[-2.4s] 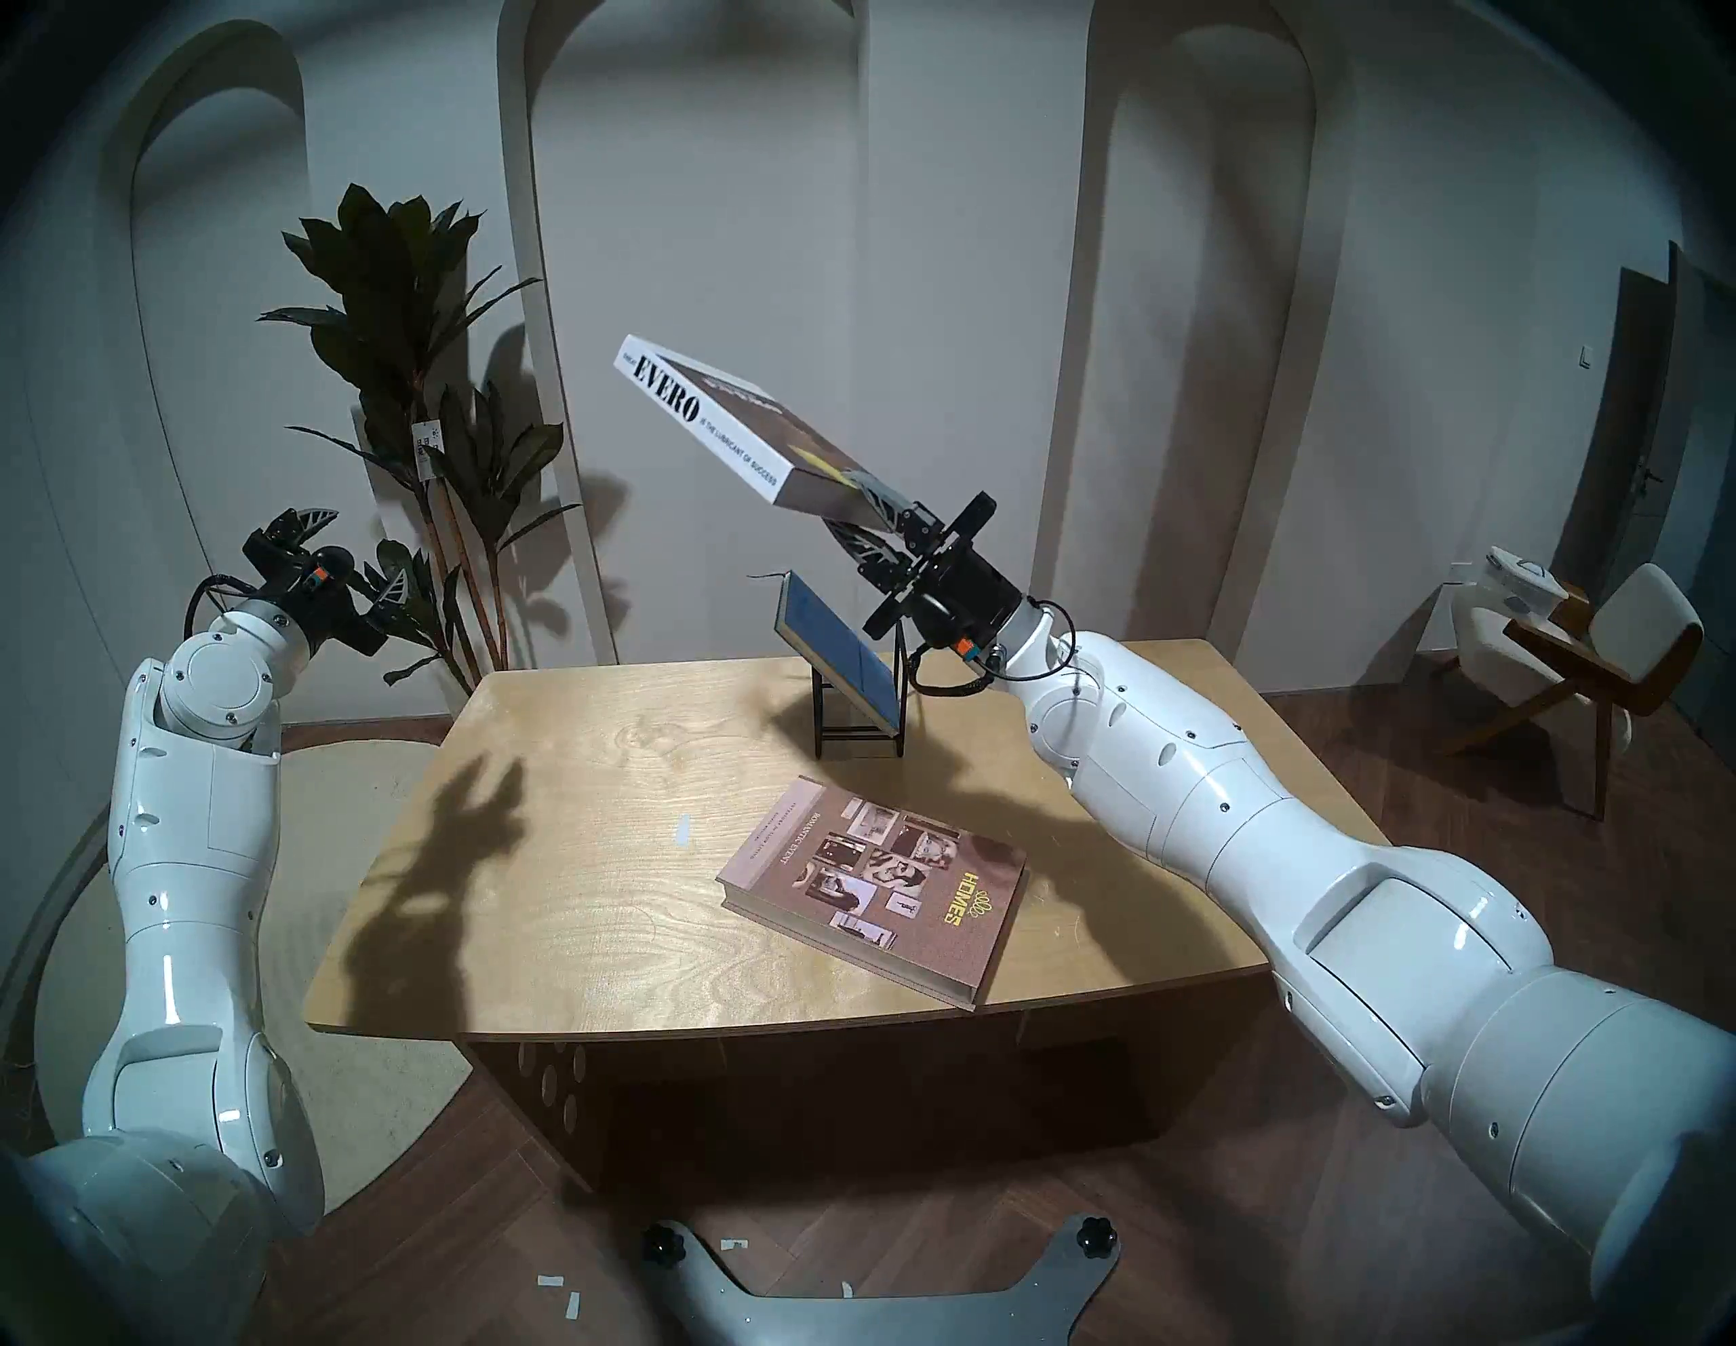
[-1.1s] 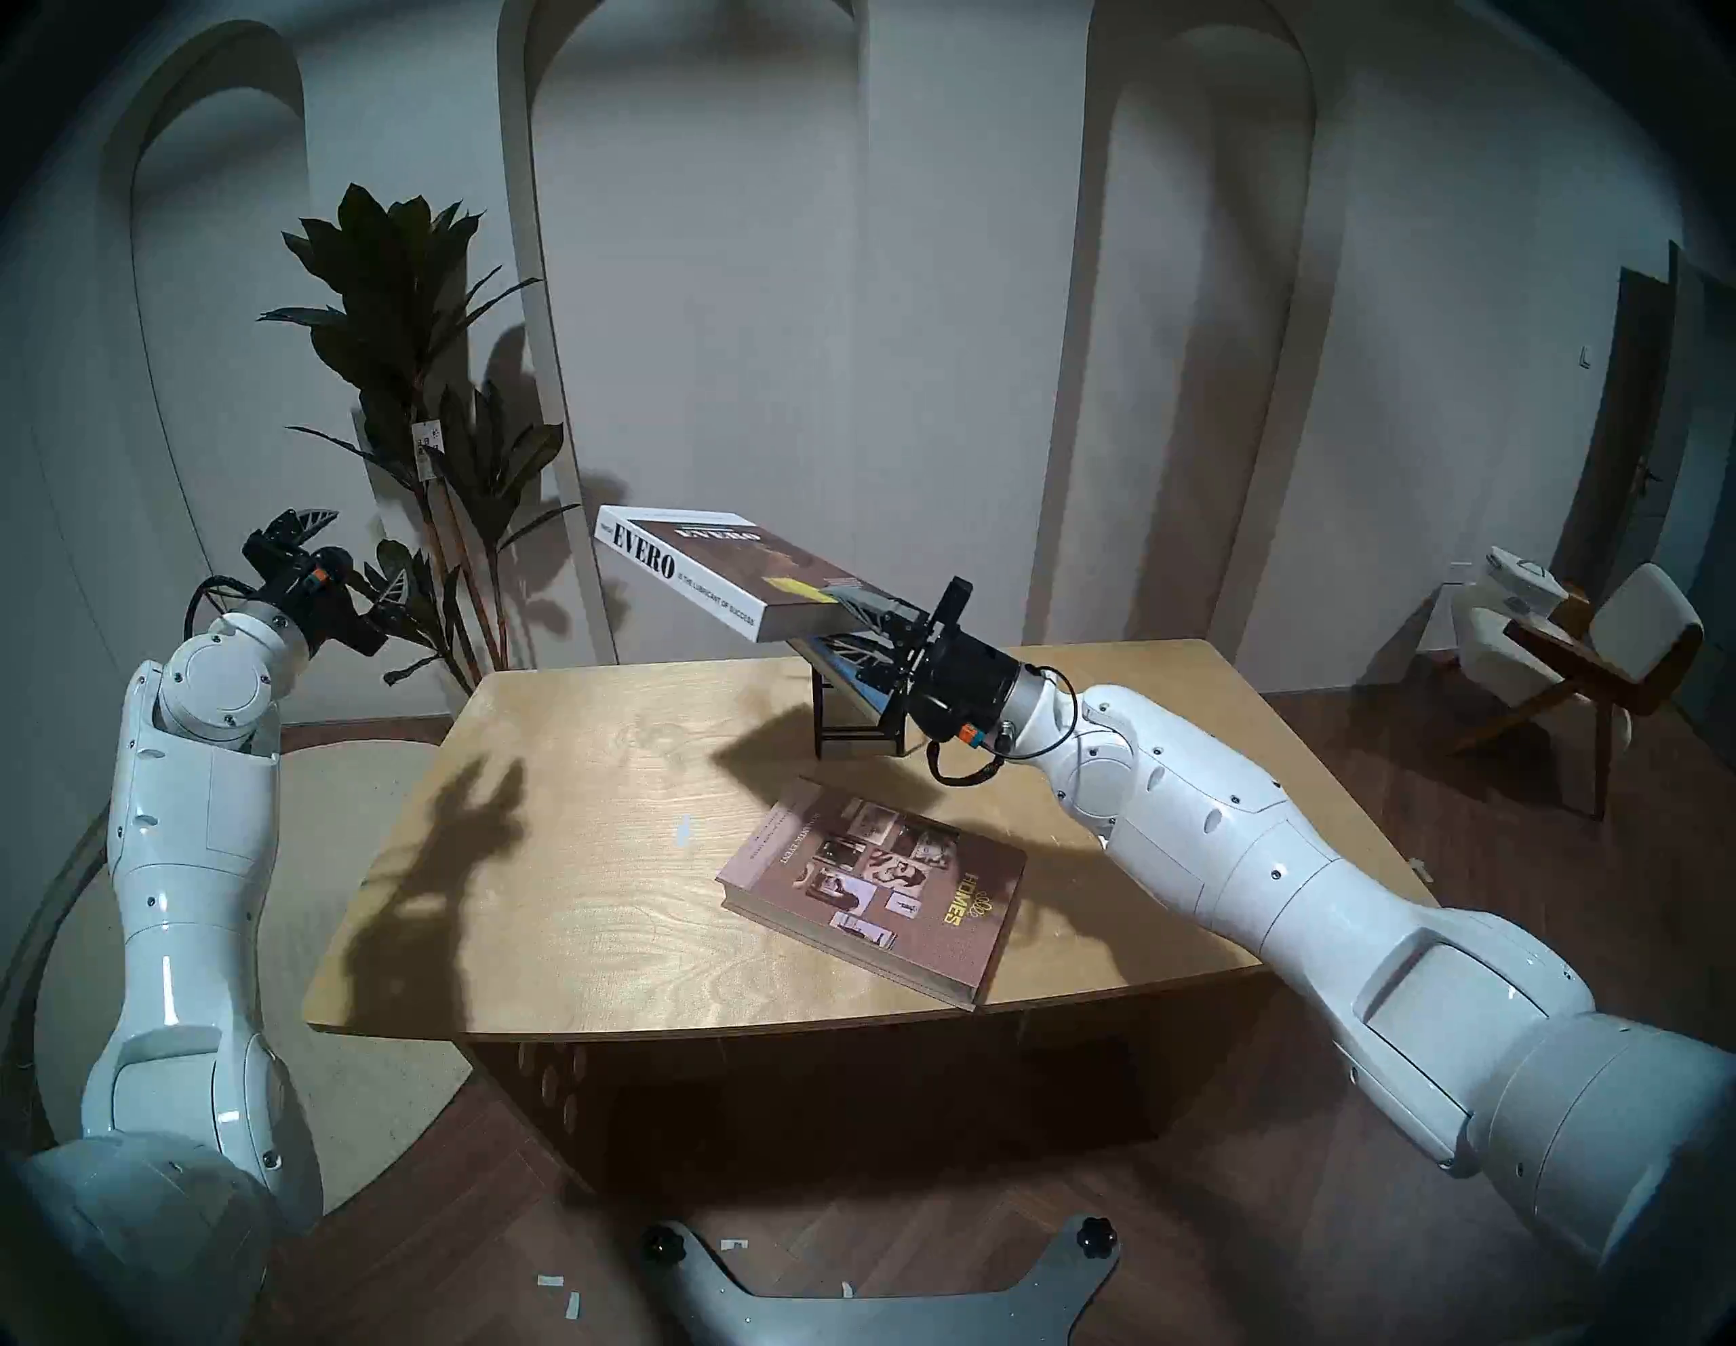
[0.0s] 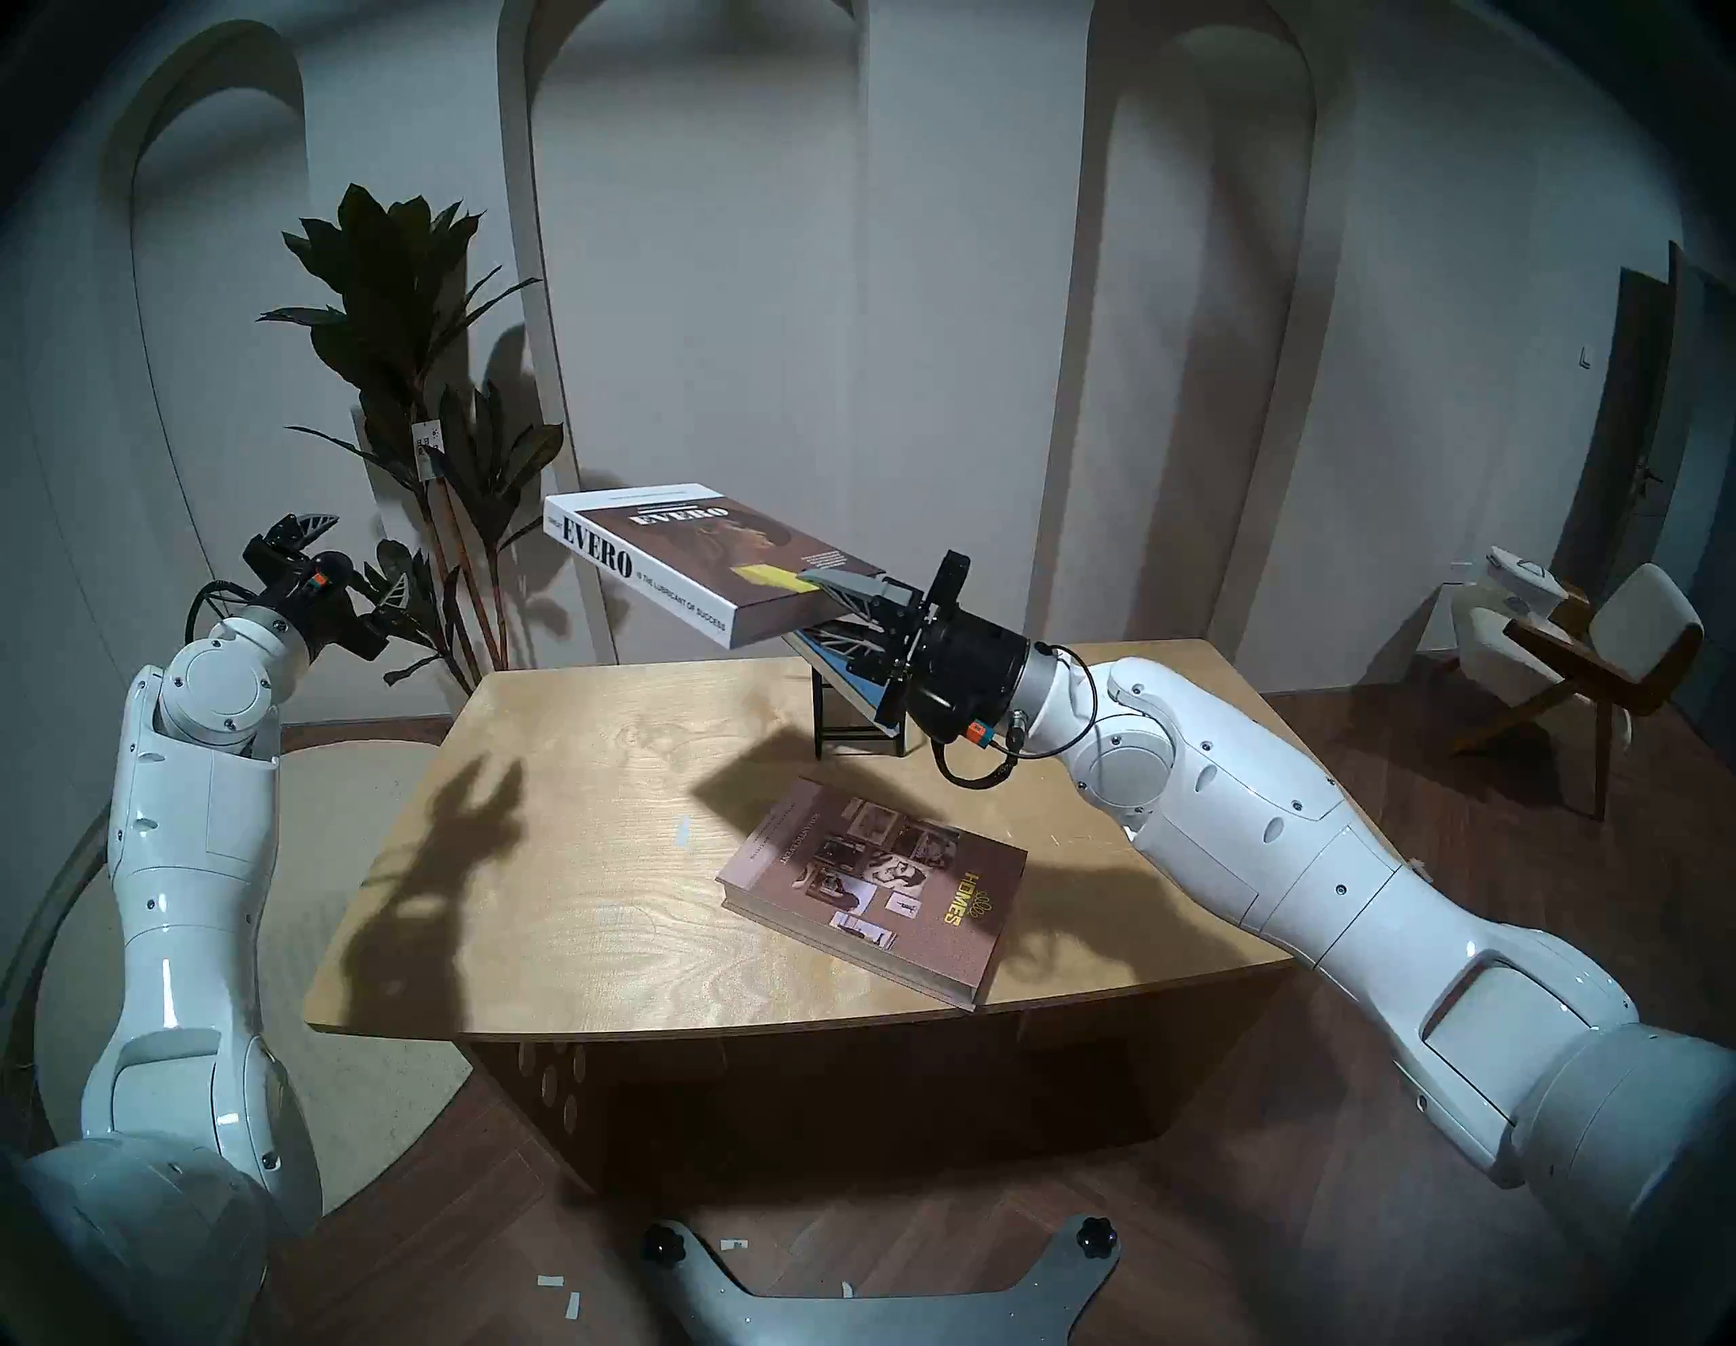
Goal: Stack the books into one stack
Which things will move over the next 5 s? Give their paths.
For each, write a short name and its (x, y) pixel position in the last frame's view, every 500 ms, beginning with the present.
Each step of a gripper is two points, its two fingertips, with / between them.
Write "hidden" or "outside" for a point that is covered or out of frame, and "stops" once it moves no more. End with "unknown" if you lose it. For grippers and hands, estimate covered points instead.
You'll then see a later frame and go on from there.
brown EVERO book: (705, 559) (751, 681) (865, 729) (980, 776) (1026, 786) (1028, 771) (1000, 863) (972, 946) (975, 887) (1003, 844) (1046, 813)
robot's right gripper: (789, 584)/(782, 606) (826, 699)/(822, 719) (944, 755)/(942, 774) (1048, 795)/(1048, 812) (1114, 772)/(1113, 790) (1119, 759)/(1117, 778) (1102, 842)/(1100, 863) (1099, 950)/(1095, 975) (1118, 893)/(1109, 920) (1148, 857)/(1135, 884) (1181, 853)/(1165, 877)

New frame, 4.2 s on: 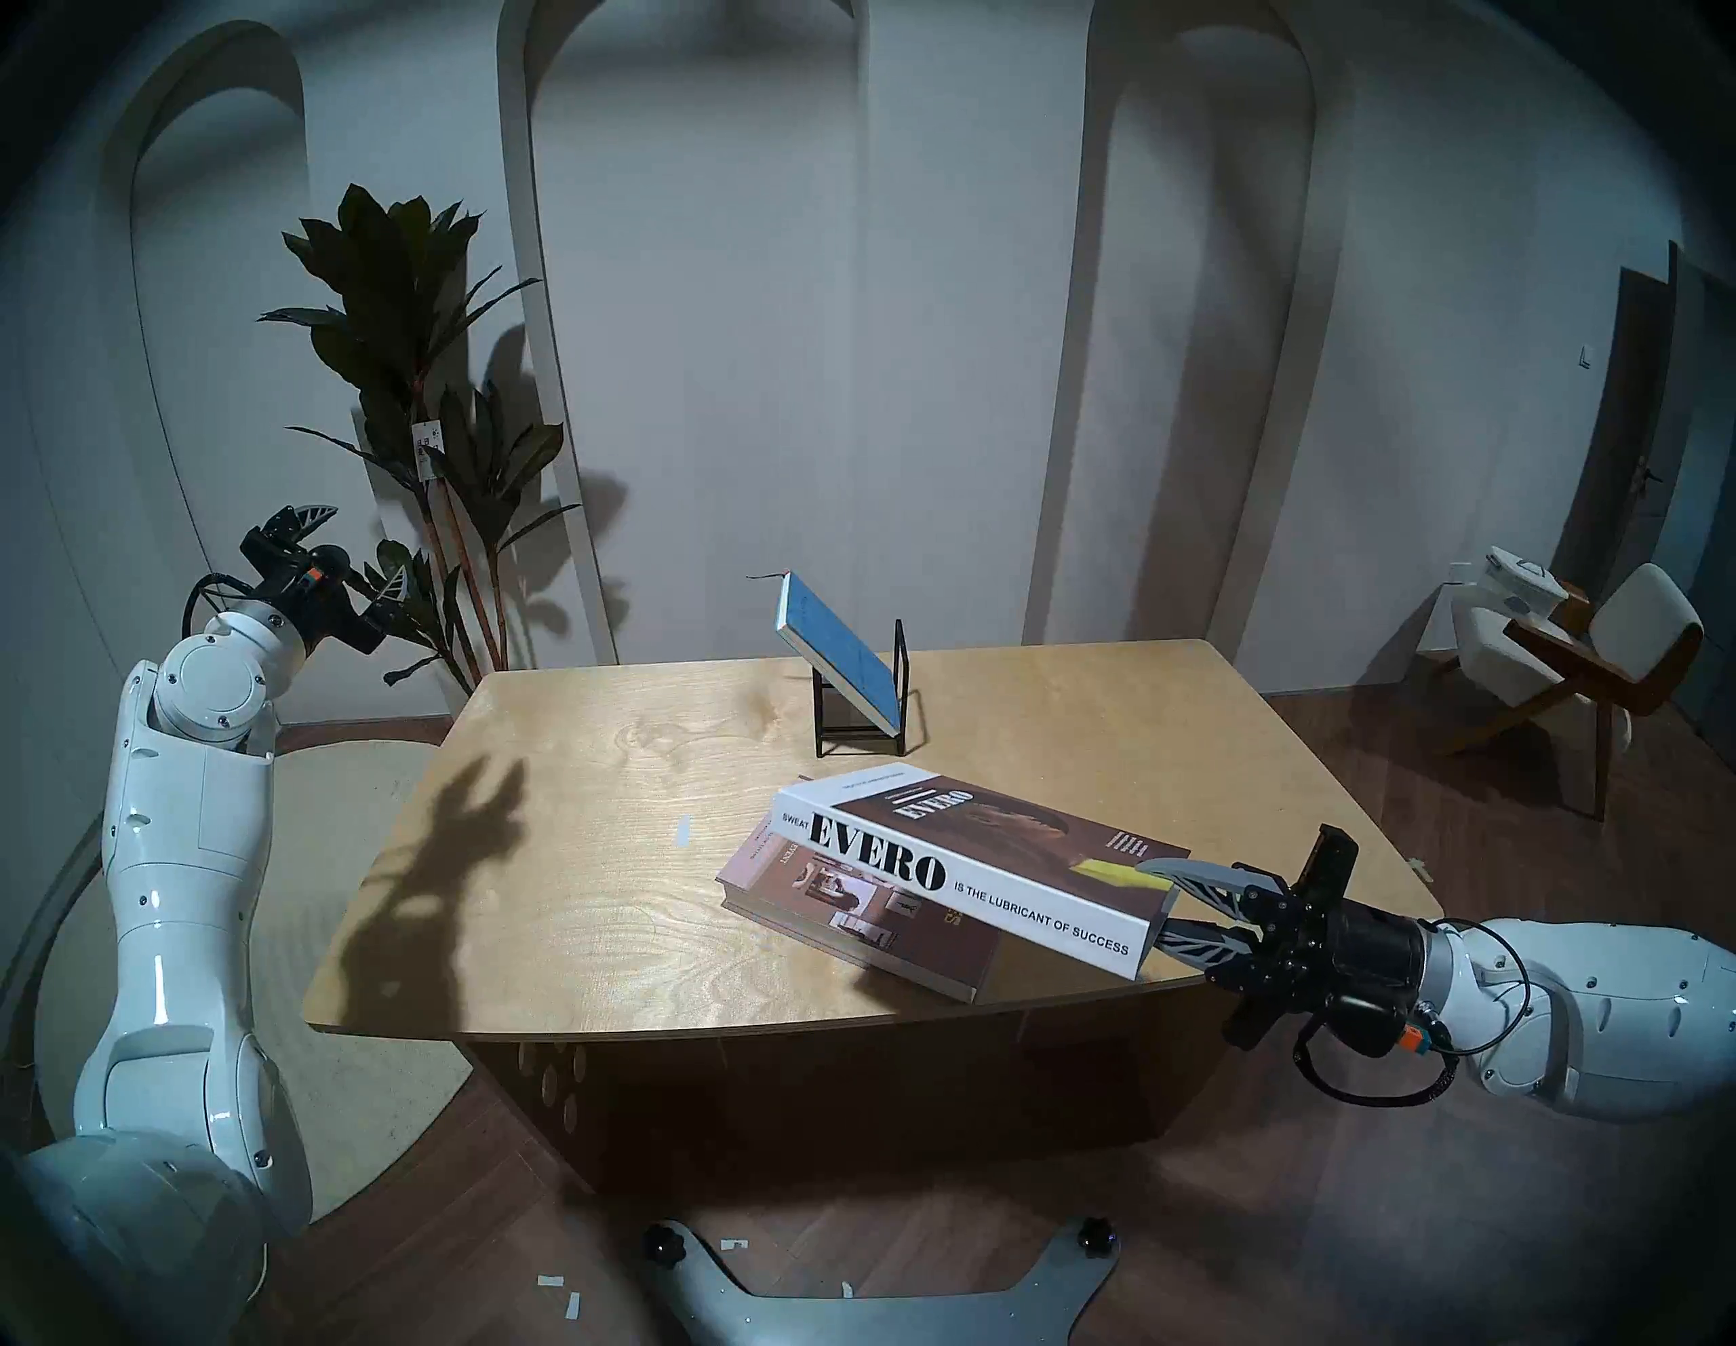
brown EVERO book: (976, 863) (1020, 832) (1063, 801) (1102, 760) (1123, 759) (1149, 743) (1172, 725) (1176, 722) (1143, 740) (1097, 769) (1048, 802)
robot's right gripper: (1129, 875)/(1119, 902) (1160, 855)/(1145, 881) (1195, 847)/(1179, 869) (1221, 824)/(1201, 844) (1234, 835)/(1212, 853) (1251, 827)/(1229, 843) (1265, 814)/(1246, 827) (1266, 808)/(1247, 822) (1239, 814)/(1222, 829) (1199, 819)/(1186, 835) (1147, 834)/(1138, 851)

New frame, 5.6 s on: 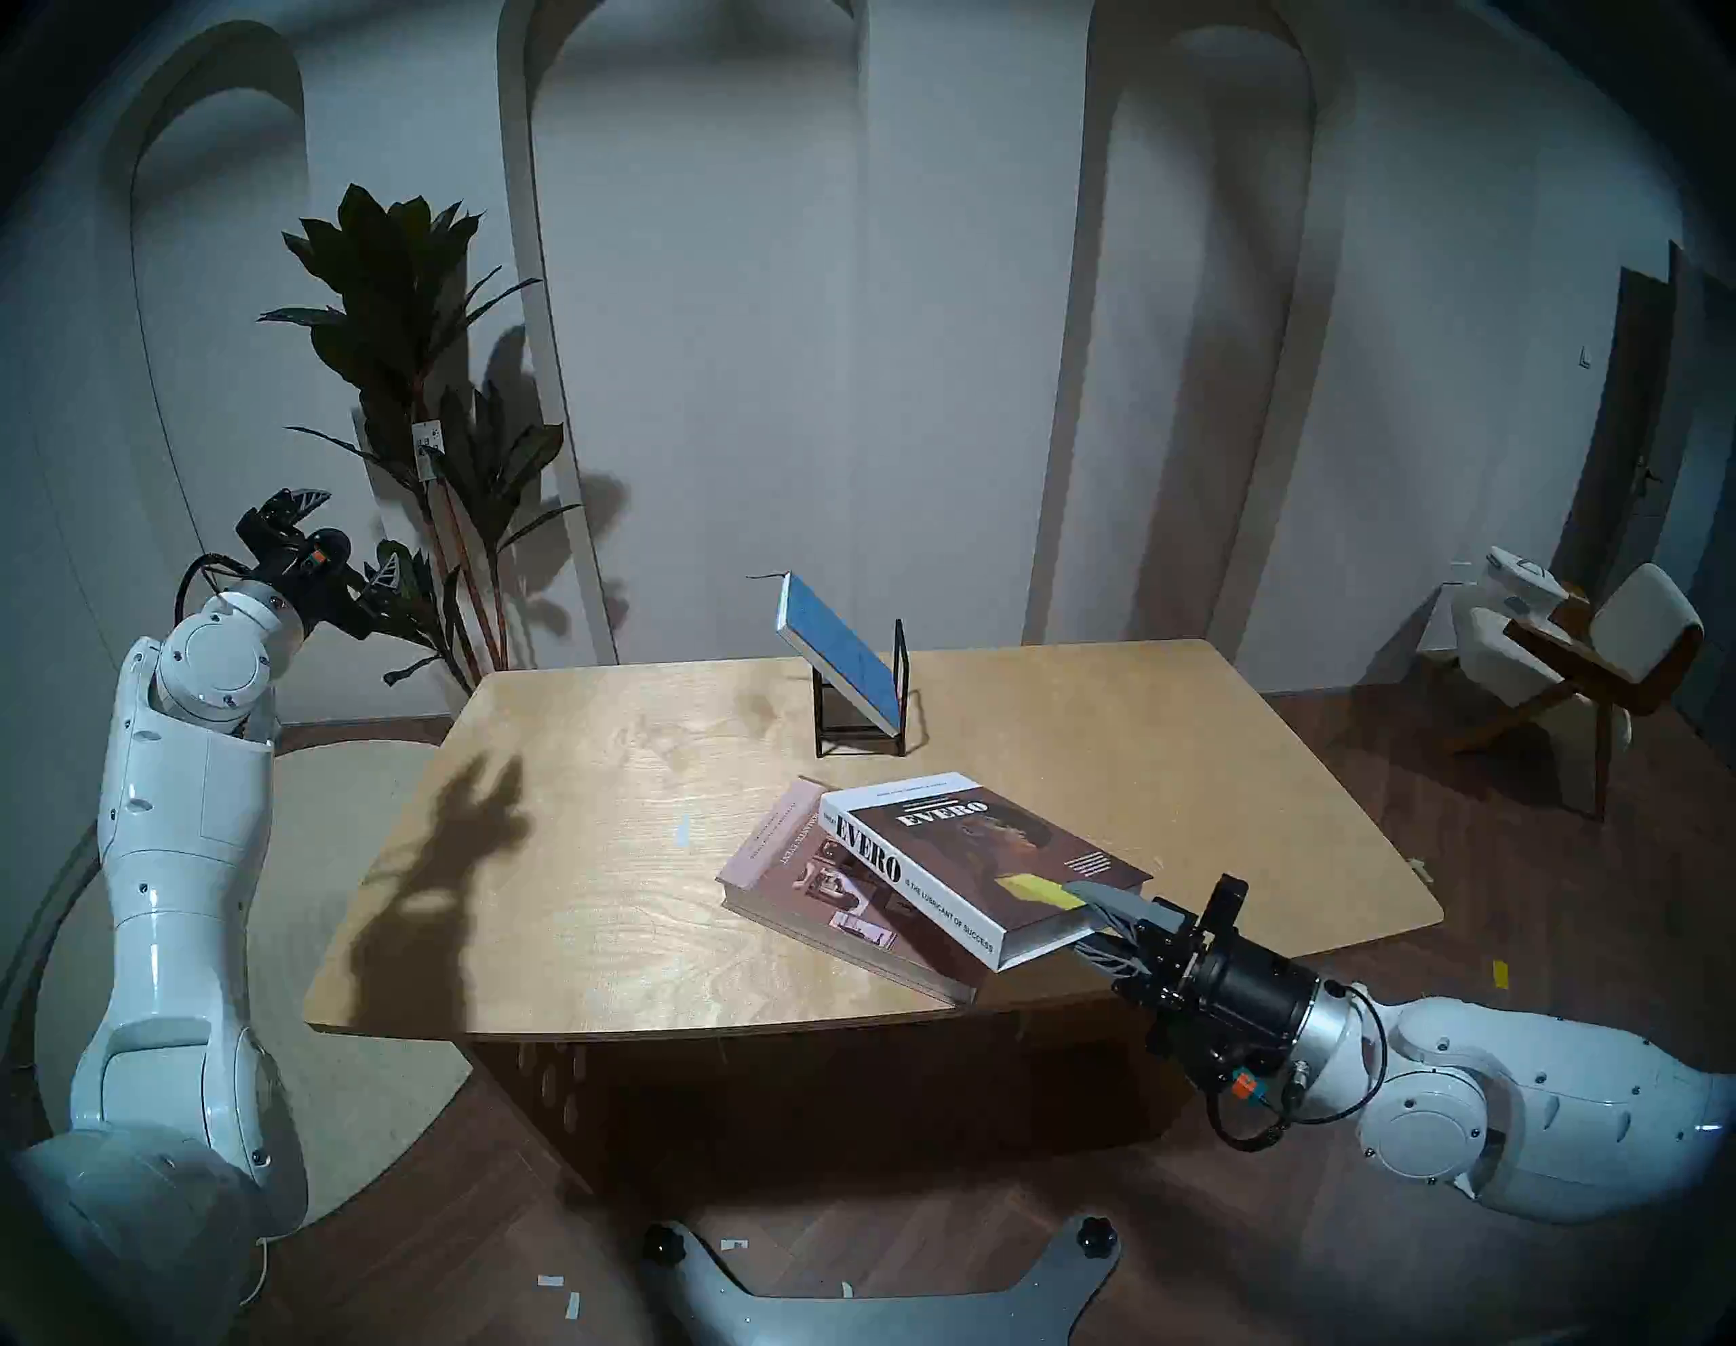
brown EVERO book: (976, 863) (938, 866) (907, 848) (894, 855) (898, 855) (911, 890) (920, 877) (929, 899) (938, 898) (950, 883) (952, 885)
robot's right gripper: (1059, 892)/(1053, 910) (1011, 896)/(1007, 913) (974, 876)/(968, 892) (962, 883)/(958, 899) (964, 886)/(959, 904) (977, 879)/(959, 966) (1007, 849)/(980, 939) (1013, 877)/(994, 970) (1027, 908)/(1003, 998) (1048, 909)/(1014, 974) (1050, 848)/(1004, 895)

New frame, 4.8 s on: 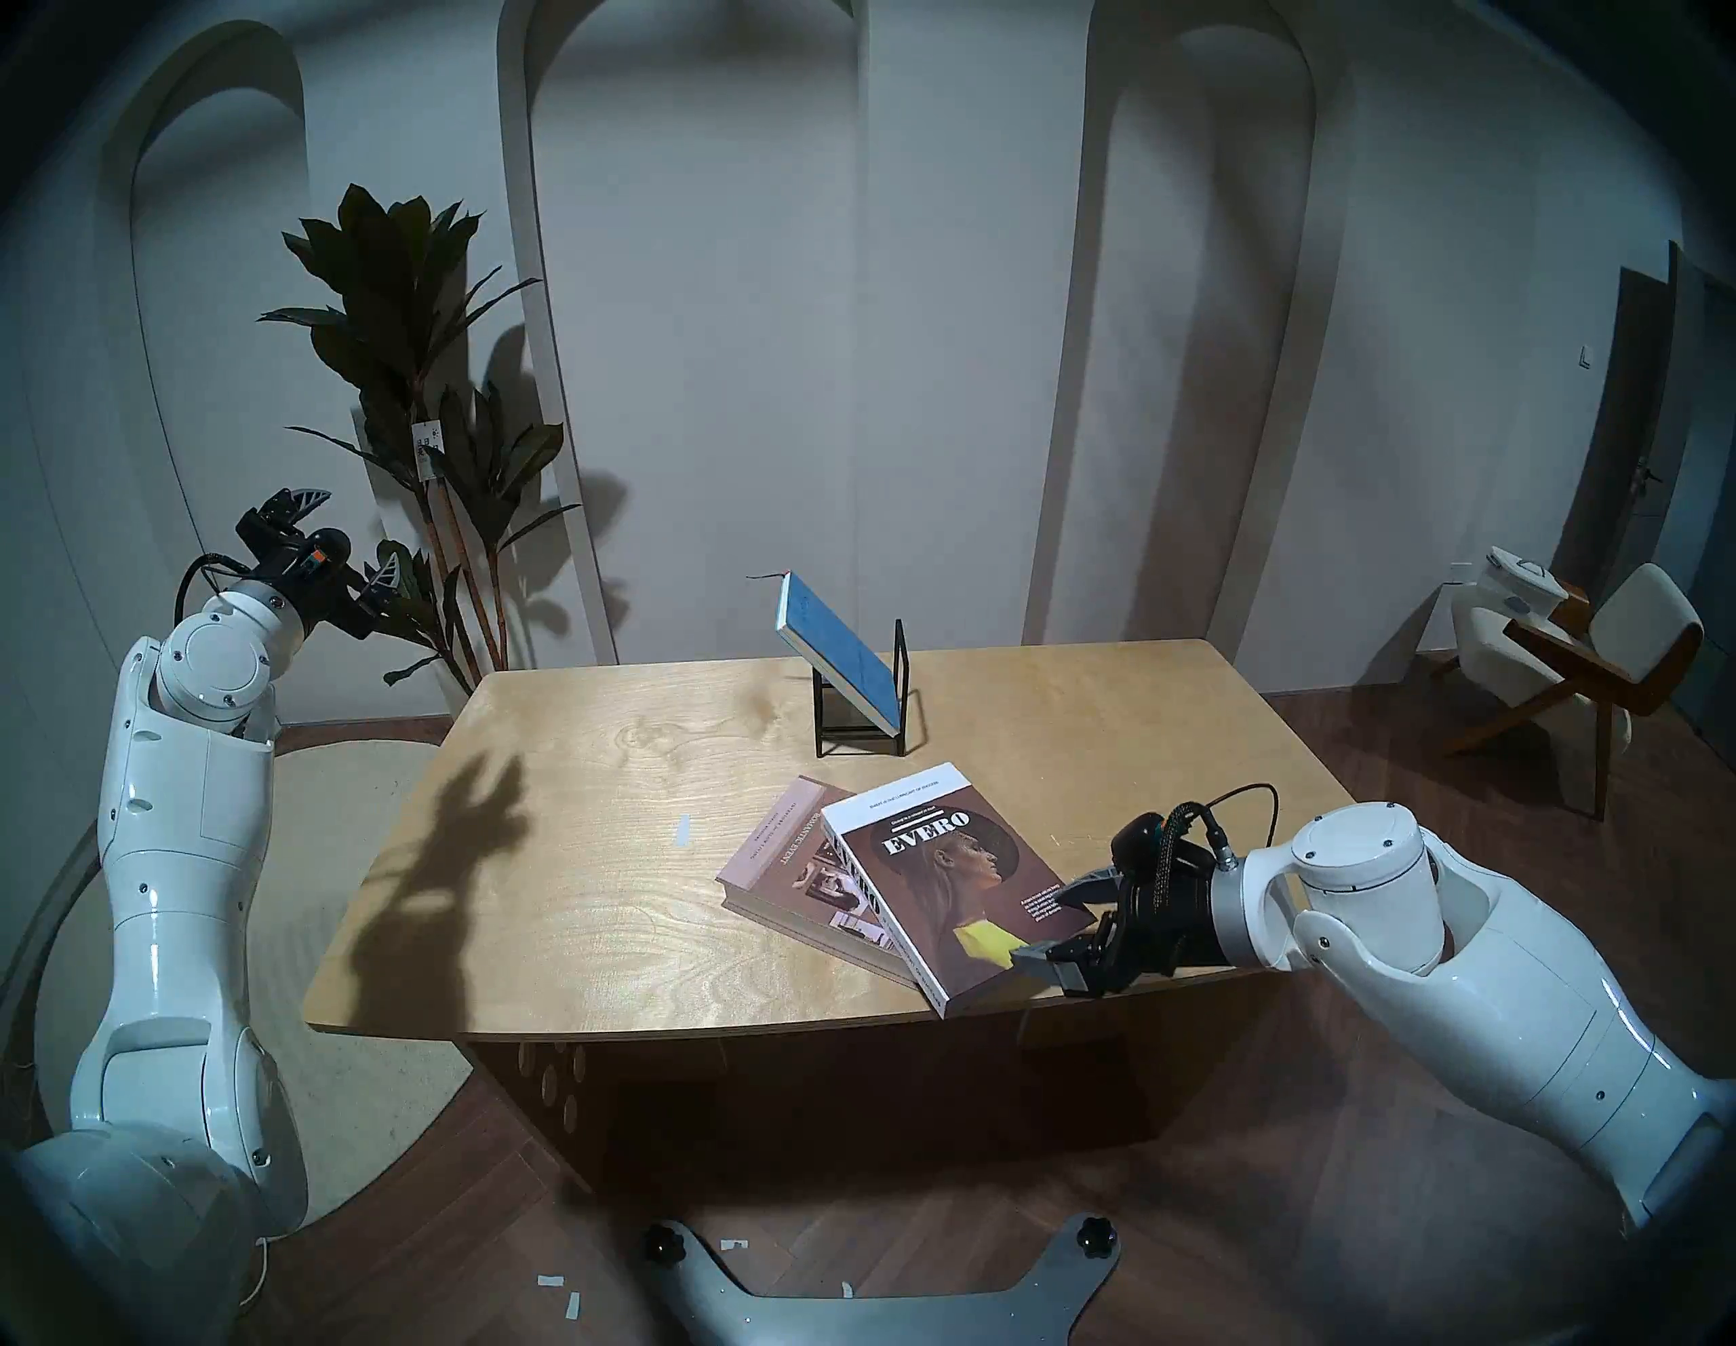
robot's left gripper: (310, 498)/(372, 555) (310, 498)/(373, 555) (310, 498)/(373, 556) (311, 500)/(373, 557) (311, 499)/(373, 557) (311, 499)/(373, 556) (311, 498)/(373, 556) (313, 498)/(376, 555) (448, 518)/(502, 579) (514, 474)/(544, 553) (571, 502)/(583, 576)
robot's right gripper: (1046, 902)/(1007, 956) (1071, 768)/(1018, 810) (1217, 618)/(1141, 652) (1447, 638)/(1361, 648) (1541, 669)/(1466, 664) (1470, 719)/(1408, 716) (1420, 718)/(1367, 730) (1416, 698)/(1367, 716) (1413, 687)/(1364, 706) stops

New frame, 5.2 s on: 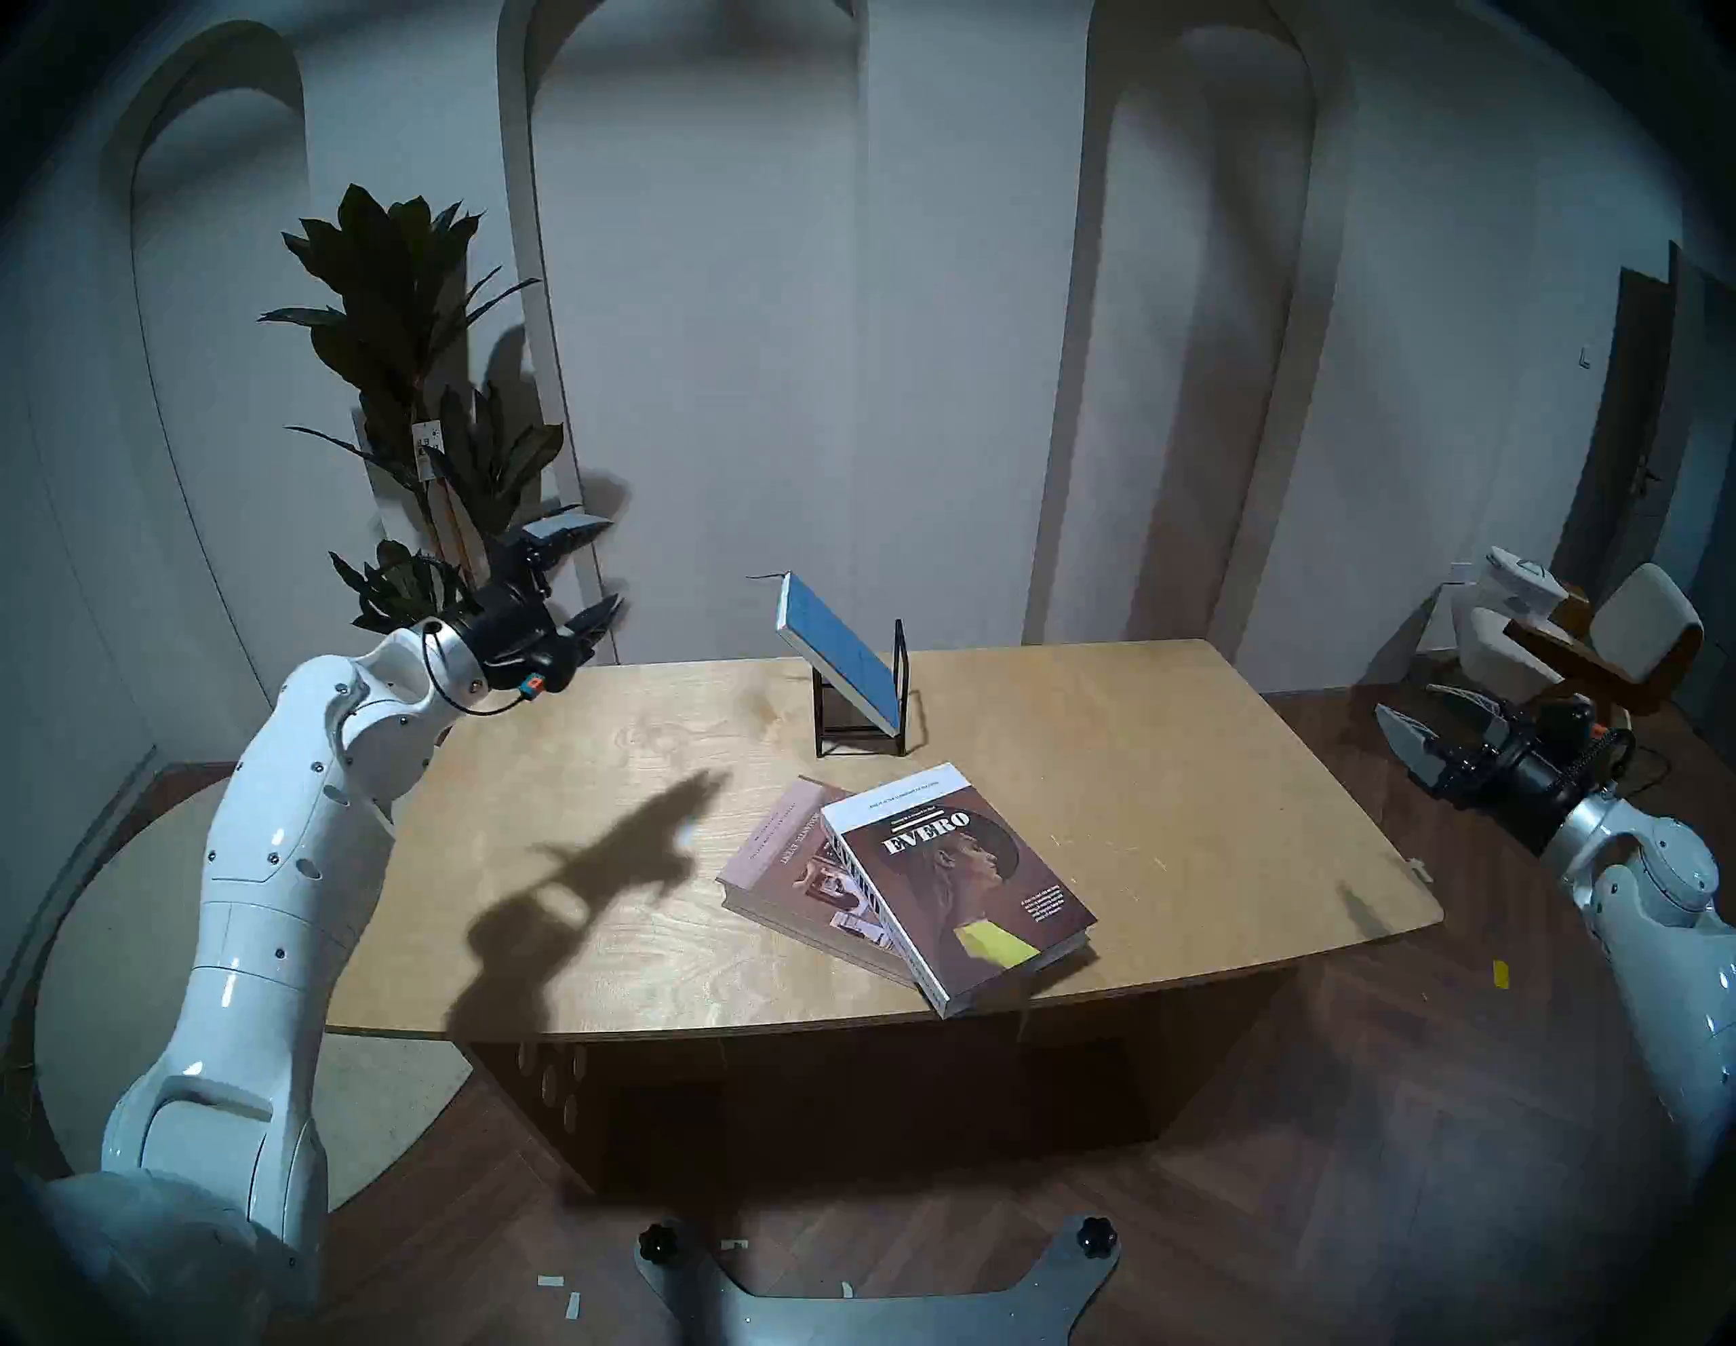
robot's left gripper: (599, 527)/(608, 596) (598, 537)/(604, 604) (572, 549)/(580, 613) (661, 543)/(658, 603) (757, 593)/(740, 646) (786, 614)/(768, 667) (805, 637)/(785, 691) (846, 631)/(821, 684) (877, 668)/(846, 714) (870, 644)/(840, 693) (879, 677)/(843, 720)

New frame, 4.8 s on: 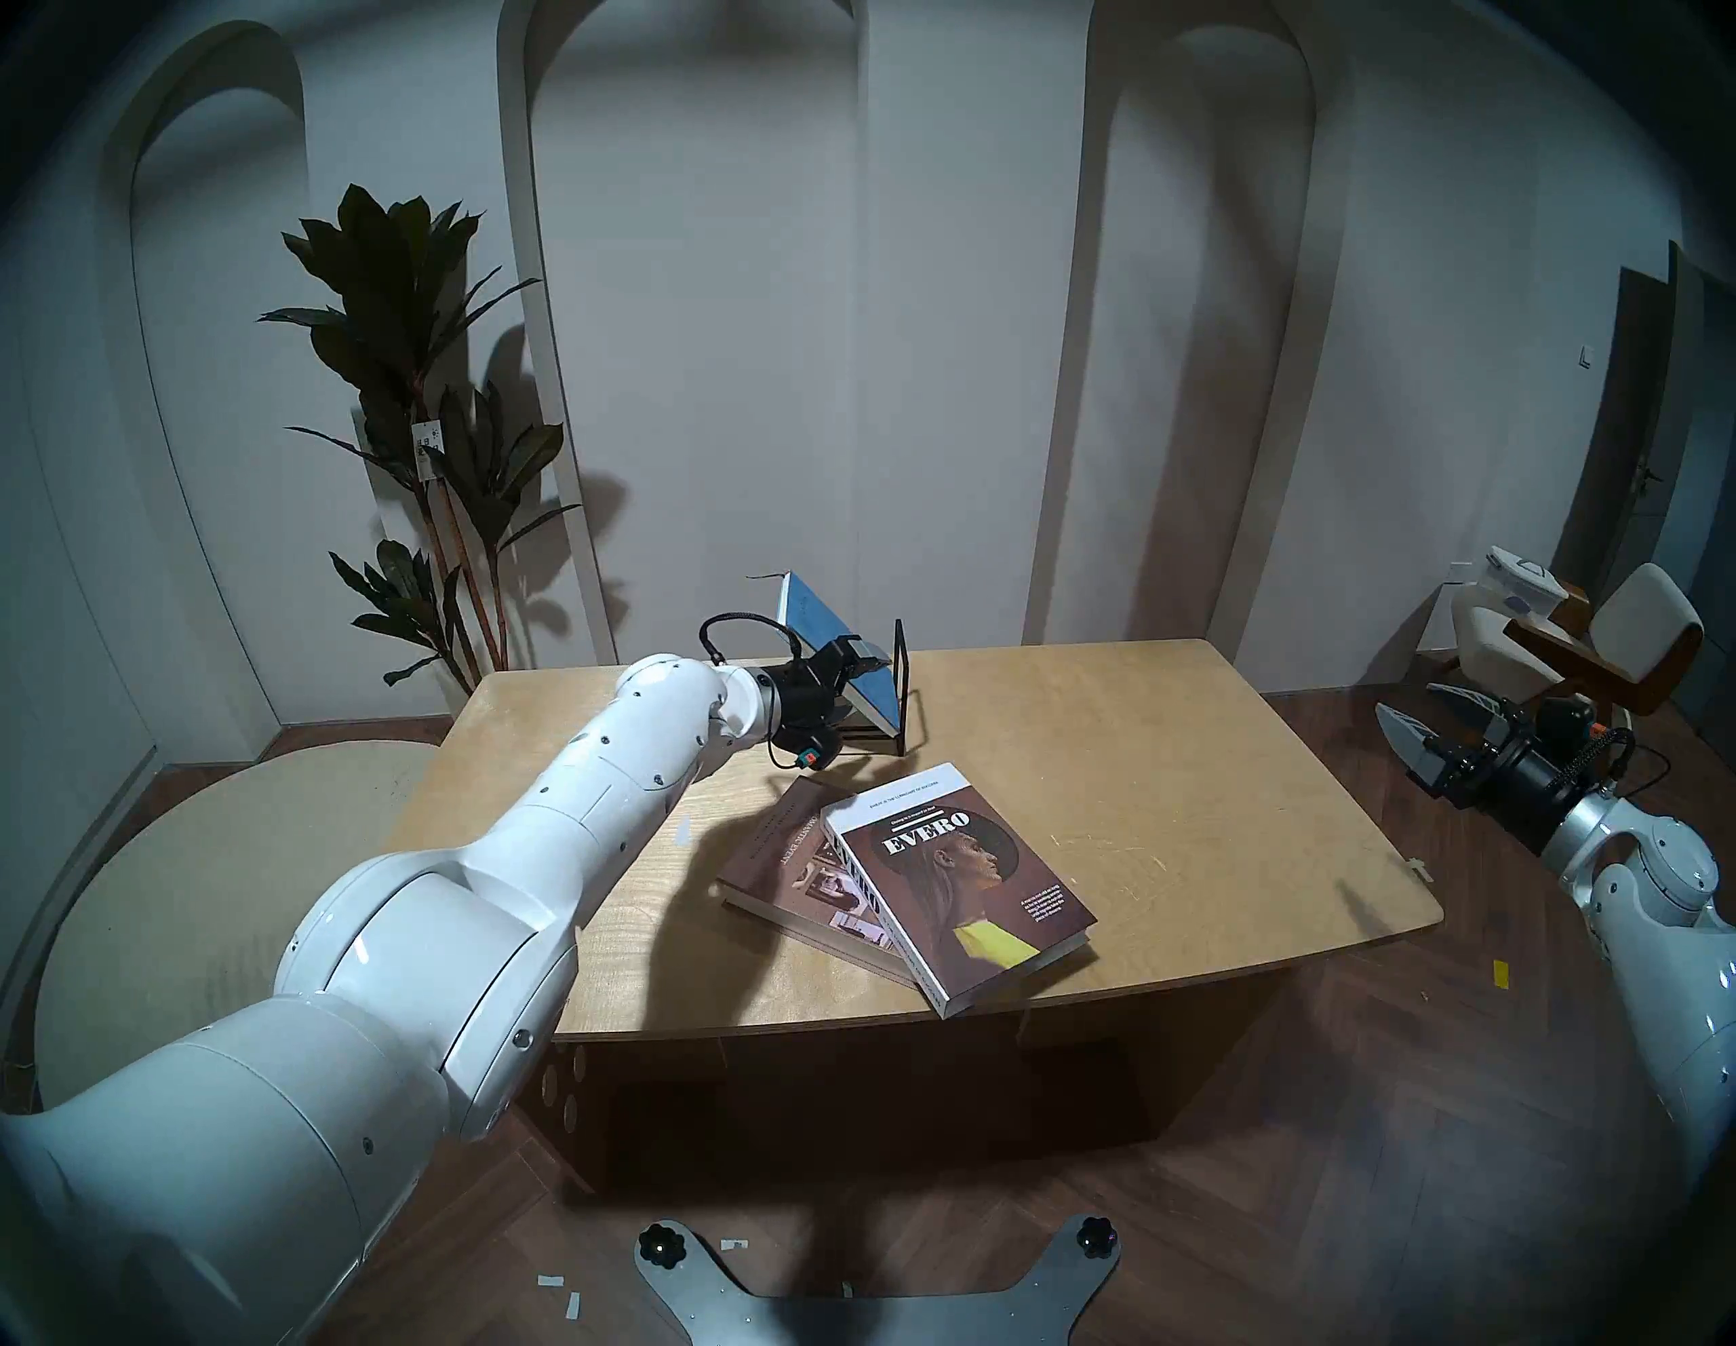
blue book: (838, 651) (838, 651) (838, 651) (838, 651) (838, 649) (844, 649) (833, 625) (837, 551) (789, 448) (678, 415) (649, 422)
robot's left gripper: (879, 664)/(845, 709) (874, 671)/(837, 714) (879, 666)/(840, 704) (869, 652)/(833, 695) (873, 642)/(837, 686) (852, 675)/(850, 677) (839, 647)/(837, 649) (854, 571)/(853, 572) (796, 461)/(796, 463) (681, 427)/(681, 429) (628, 434)/(628, 436)

